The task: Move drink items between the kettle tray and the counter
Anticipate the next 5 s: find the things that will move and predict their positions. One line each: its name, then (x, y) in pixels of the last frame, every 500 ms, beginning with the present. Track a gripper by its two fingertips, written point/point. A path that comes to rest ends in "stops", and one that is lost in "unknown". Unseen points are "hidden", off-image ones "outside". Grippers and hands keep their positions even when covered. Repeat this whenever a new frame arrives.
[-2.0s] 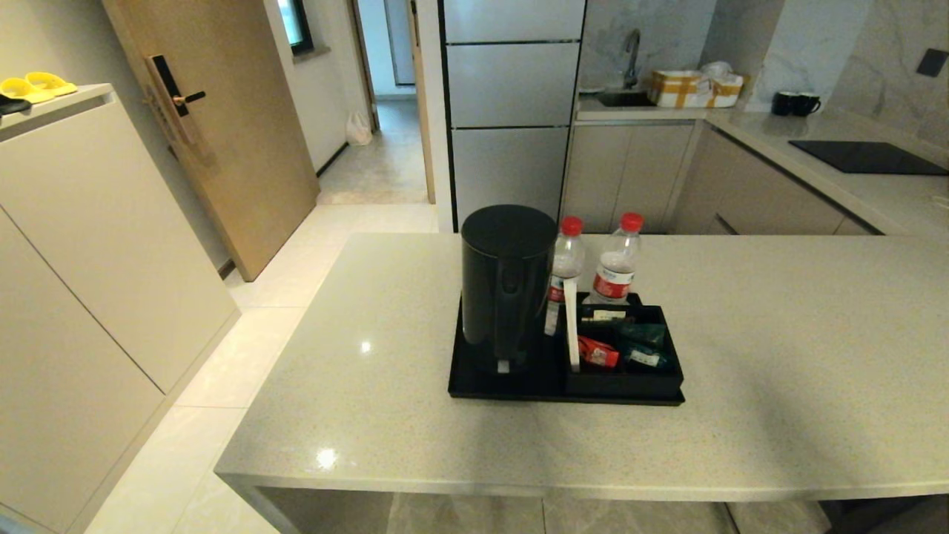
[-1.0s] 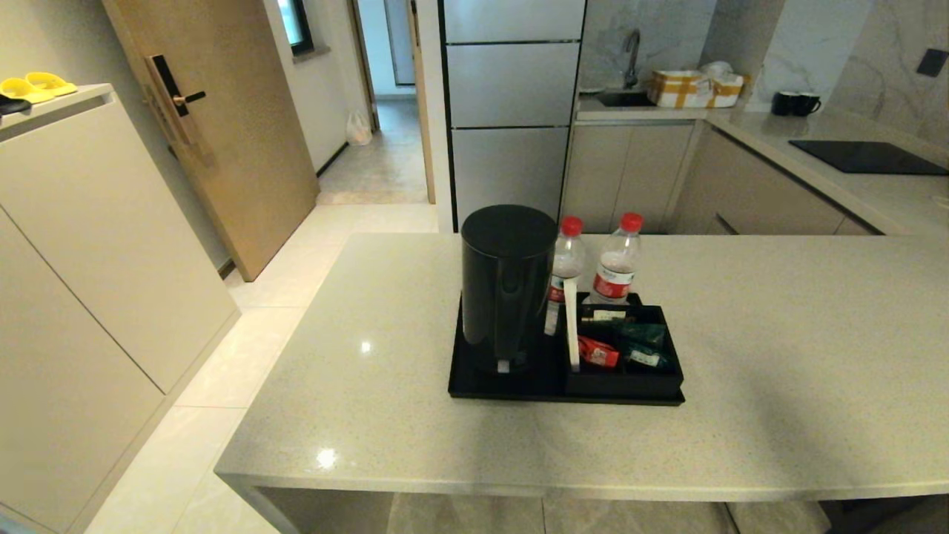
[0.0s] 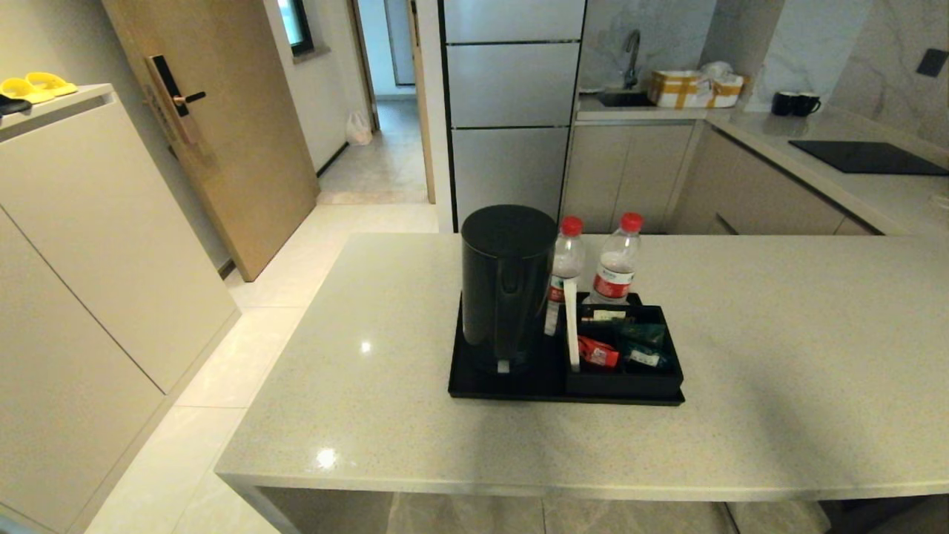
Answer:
robot's left gripper: outside (43, 468)/(44, 469) (275, 336)/(275, 336) (332, 378)/(332, 379) (345, 391)/(345, 392) (356, 408)/(356, 409) (376, 364)/(378, 368) (428, 342)/(438, 359) (471, 325)/(491, 357) (477, 312)/(505, 347) (495, 314)/(518, 358)

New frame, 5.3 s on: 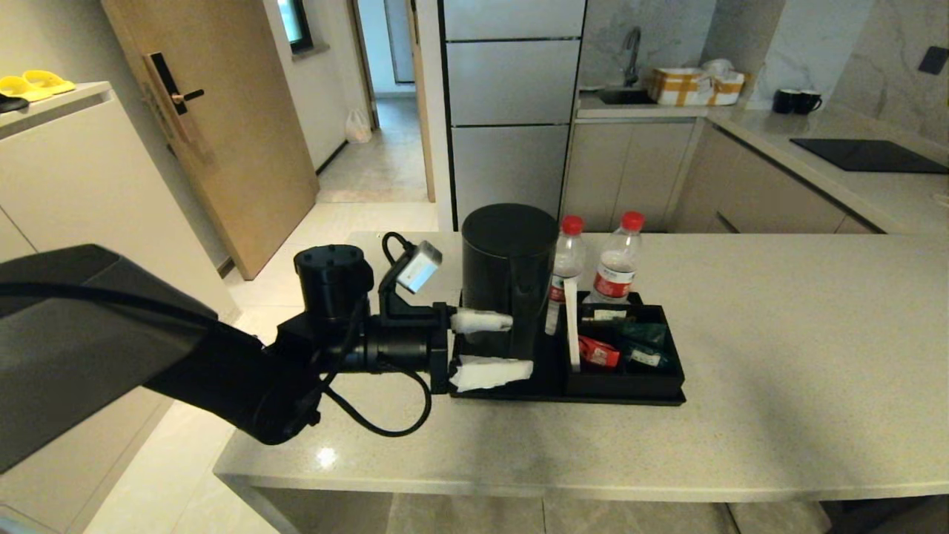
black electric kettle: (507, 289) (507, 289) (507, 289) (507, 289) (507, 289) (507, 289) (509, 290) (512, 292) (508, 292) (496, 290) (472, 283)
robot's left gripper: (510, 318)/(534, 365) (510, 319)/(534, 367) (501, 305)/(527, 346) (520, 306)/(548, 349) (532, 307)/(564, 348) (540, 310)/(580, 345) (549, 313)/(572, 333) (556, 320)/(566, 329) (553, 301)/(563, 310) (546, 273)/(556, 281) (541, 260)/(552, 268)

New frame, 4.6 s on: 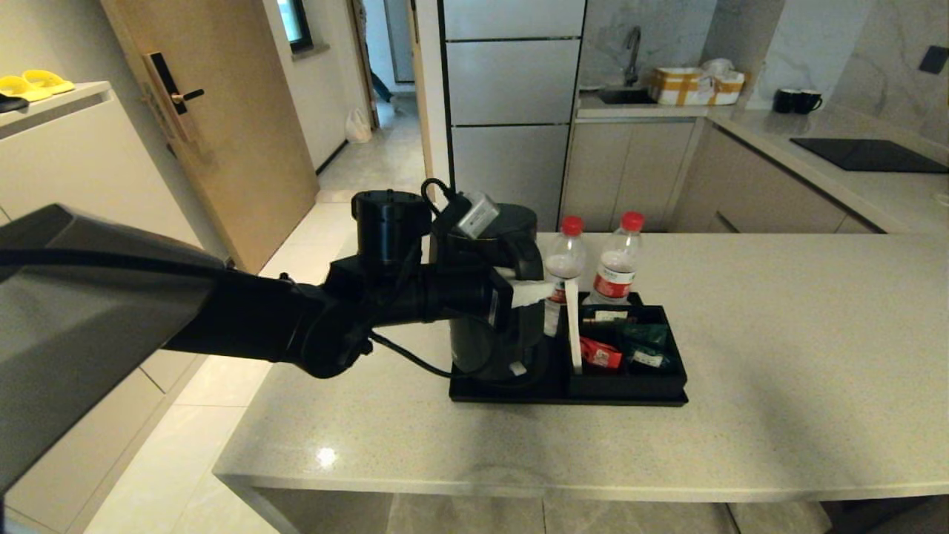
black electric kettle: (494, 289) (466, 282) (438, 274) (397, 298) (381, 307) (369, 304) stops
robot's left gripper: (543, 272)/(554, 281) (540, 254)/(552, 262) (491, 236)/(502, 243) (436, 268)/(446, 274) (412, 270)/(421, 277) (396, 302)/(404, 309) (395, 330)/(402, 338) (395, 342)/(411, 359) (390, 338)/(416, 369) (368, 338)/(399, 372) (324, 324)/(361, 358)

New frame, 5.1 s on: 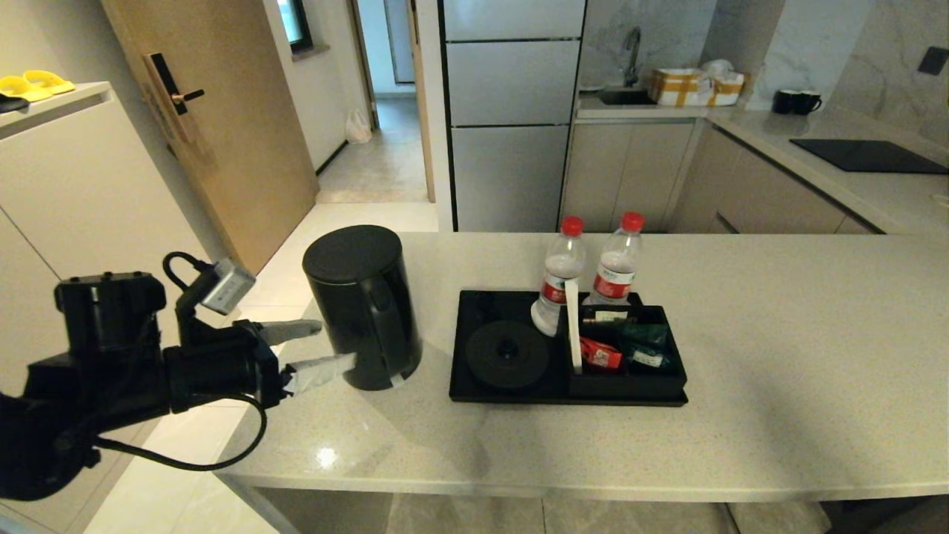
robot's left gripper: (314, 322)/(351, 355) (192, 296)/(221, 308) outside outside outside outside outside outside outside stops

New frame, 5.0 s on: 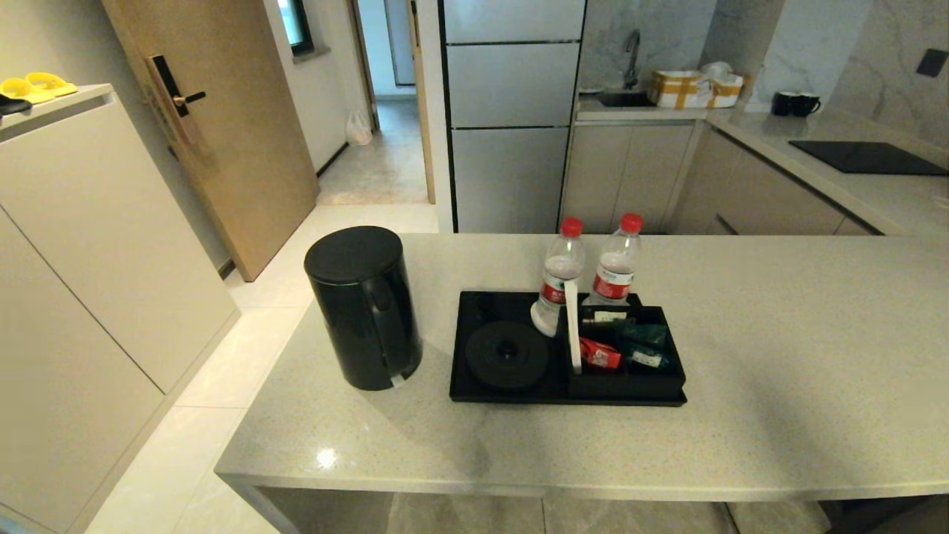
robot's right gripper: outside outside outside outside outside outside outside outside (737, 253)/(738, 253) (697, 279)/(698, 279) (678, 262)/(689, 268)

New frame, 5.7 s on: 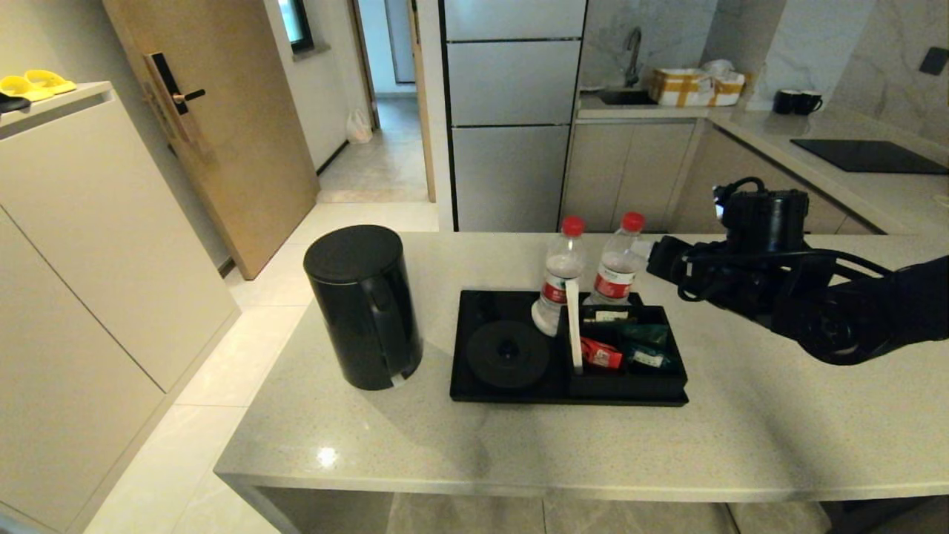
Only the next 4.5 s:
red-capped water bottle: (615, 270) (617, 270) (616, 270) (615, 270) (615, 270) (618, 269) (623, 268) (638, 258) (660, 245) (700, 234)
robot's right gripper: (631, 251)/(676, 269) (613, 246)/(664, 262) (598, 245)/(650, 261) (592, 254)/(644, 270) (591, 259)/(643, 272) (593, 263)/(647, 274) (596, 261)/(649, 267) (609, 263)/(637, 266) (631, 243)/(658, 247) (677, 236)/(707, 241)

